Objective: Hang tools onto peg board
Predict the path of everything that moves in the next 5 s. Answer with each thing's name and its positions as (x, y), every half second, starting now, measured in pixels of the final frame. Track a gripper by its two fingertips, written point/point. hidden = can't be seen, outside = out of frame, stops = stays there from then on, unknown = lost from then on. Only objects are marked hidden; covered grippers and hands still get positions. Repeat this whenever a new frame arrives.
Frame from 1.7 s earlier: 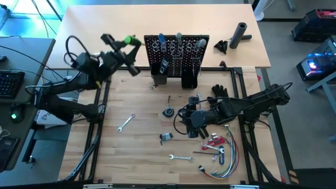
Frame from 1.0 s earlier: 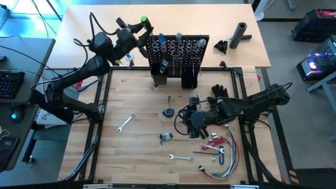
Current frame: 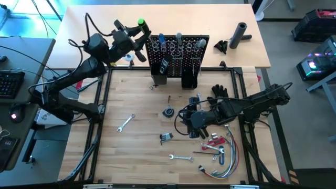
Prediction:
green-handled screwdriver: (146, 30) (151, 32) (155, 33) (155, 34) (150, 41) (150, 44) (153, 45) stops
robot's left gripper: (146, 24)/(150, 29) (150, 25)/(153, 29) (156, 28)/(159, 32) (155, 30)/(159, 34) (150, 30)/(155, 36) (138, 34)/(144, 40) (124, 38)/(129, 45) (119, 45)/(125, 51) (130, 70)/(134, 77) (142, 99)/(144, 105) (151, 113)/(152, 118)
robot's right gripper: (181, 121)/(181, 113) (181, 121)/(181, 113) (181, 121)/(181, 113) (181, 121)/(181, 113) (182, 119)/(182, 111) (183, 115)/(184, 107) (191, 112)/(192, 104) (194, 112)/(196, 105) (193, 122)/(193, 115) (193, 129)/(193, 122) (191, 132)/(191, 126)

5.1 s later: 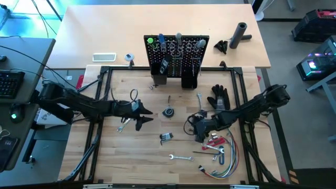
robot's left gripper: (153, 114)/(154, 120) (159, 119)/(159, 124) stops
robot's right gripper: (190, 131)/(191, 125) (190, 133)/(192, 127) (188, 131)/(191, 126) (188, 129)/(189, 127) (186, 112)/(188, 110) (188, 87)/(189, 86) (185, 84)/(187, 82) (185, 85)/(188, 82) (189, 103)/(191, 99) (207, 126)/(210, 123) (210, 135)/(214, 132)

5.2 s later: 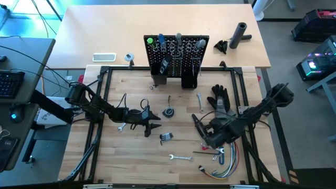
robot's right gripper: (210, 136)/(215, 133) (210, 137)/(216, 134) (211, 135)/(213, 133) (207, 134)/(210, 132) (197, 112)/(200, 110) (190, 90)/(192, 88) (187, 84)/(190, 82) (185, 84)/(188, 82) (185, 85)/(188, 81) (183, 87)/(186, 83) (182, 93)/(184, 88)

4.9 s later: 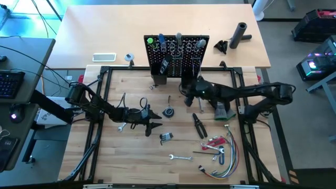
robot's left gripper: (162, 119)/(163, 124) (165, 118)/(166, 124) (169, 118)/(170, 124) (178, 126)/(178, 132) (180, 127)/(179, 133) (180, 127)/(179, 133) (180, 127)/(179, 133) (175, 122)/(175, 129) (164, 111)/(165, 116) (161, 111)/(162, 115) (160, 111)/(161, 115)
robot's right gripper: (181, 91)/(184, 86) (193, 112)/(194, 106) (207, 138)/(208, 132) (214, 151)/(215, 145) (212, 151)/(213, 145) (211, 147)/(211, 146) (205, 145)/(205, 144) (190, 123)/(191, 122) (187, 98)/(188, 97) (199, 85)/(200, 84) (204, 84)/(205, 83)

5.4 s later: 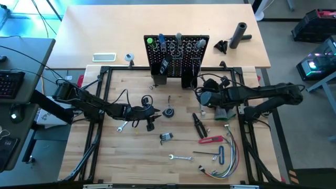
silver combination wrench: (204, 82) (203, 79) (202, 76) (201, 76) (201, 78) (196, 80) (195, 80) (200, 77) stops
robot's left gripper: (161, 111)/(161, 115) (161, 111)/(162, 115) (161, 111)/(162, 115) (161, 111)/(161, 115) (161, 111)/(162, 115) (161, 111)/(162, 115) (162, 109)/(163, 113) (165, 113)/(165, 117) (169, 116)/(169, 120) (140, 111)/(141, 114) (129, 112)/(131, 115)
robot's right gripper: (205, 83)/(206, 83) (204, 80)/(205, 80) (205, 76)/(206, 76) (202, 77)/(204, 75) (200, 82)/(205, 78) (202, 95)/(207, 91) (203, 112)/(206, 107) (202, 126)/(204, 120) (204, 130)/(208, 125) (202, 128)/(205, 123) (197, 130)/(200, 125)

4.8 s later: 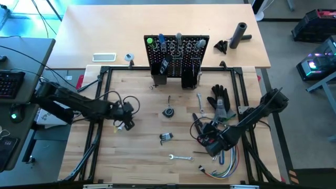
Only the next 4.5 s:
silver combination wrench: (126, 123) (126, 123) (129, 121) (136, 118) (148, 111) (158, 104) (167, 102) (173, 104) (171, 106) (170, 107)
robot's left gripper: (131, 114)/(133, 117) (132, 110)/(134, 114) (135, 114)/(137, 116) (141, 114)/(141, 114) (155, 101)/(155, 101) (160, 90)/(160, 90) (168, 92)/(168, 92) (177, 95)/(177, 95) (176, 96)/(176, 96) (173, 95)/(174, 98)
robot's right gripper: (200, 129)/(204, 124) (194, 129)/(196, 124) (193, 130)/(195, 124) (192, 130)/(195, 125) (183, 127)/(186, 121) (172, 114)/(175, 109) (168, 109)/(171, 103) (169, 106)/(172, 102) (171, 105)/(171, 105) (171, 107)/(171, 106)

